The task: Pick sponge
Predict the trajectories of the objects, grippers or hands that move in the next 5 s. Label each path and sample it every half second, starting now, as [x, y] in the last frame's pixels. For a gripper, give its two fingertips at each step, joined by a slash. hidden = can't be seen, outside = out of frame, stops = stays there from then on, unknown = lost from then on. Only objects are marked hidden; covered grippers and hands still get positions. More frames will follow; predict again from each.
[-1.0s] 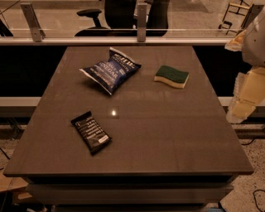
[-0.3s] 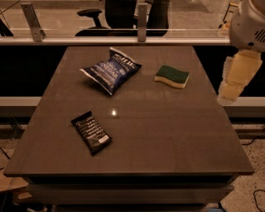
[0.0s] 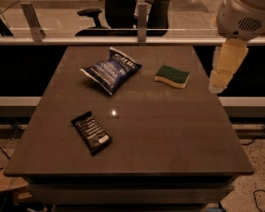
robot gripper: [215, 90]/[217, 63] [201, 78]/[202, 54] [185, 71]/[188, 49] [177, 68]/[182, 48] [170, 70]/[175, 50] [164, 73]/[169, 52] [160, 76]/[166, 55] [165, 72]/[170, 52] [170, 71]/[175, 50] [173, 76]/[177, 55] [169, 82]/[173, 60]

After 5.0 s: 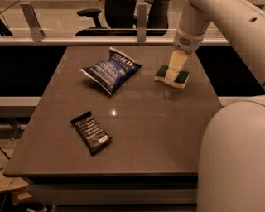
green and yellow sponge: [172, 77] [172, 77] [172, 77] [171, 78] [170, 80] [173, 79] [181, 70] [183, 63] [185, 55] [185, 47] [186, 42]
robot gripper: [169, 82]/[173, 60] [164, 88]/[169, 66] [160, 94]/[166, 71] [161, 92]/[166, 73] [161, 90]/[166, 75] [165, 85]/[168, 74] [173, 77]/[176, 66] [175, 70]/[178, 59] [176, 63]/[179, 52] [177, 55]/[180, 44] [178, 50]/[181, 40]

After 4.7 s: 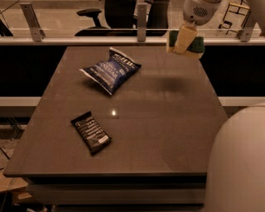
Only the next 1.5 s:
green and yellow sponge: [185, 44] [186, 41] [187, 37] [188, 35]
robot gripper: [178, 52]/[181, 42] [179, 49]/[181, 39] [179, 46]/[182, 36] [180, 44]/[183, 34]

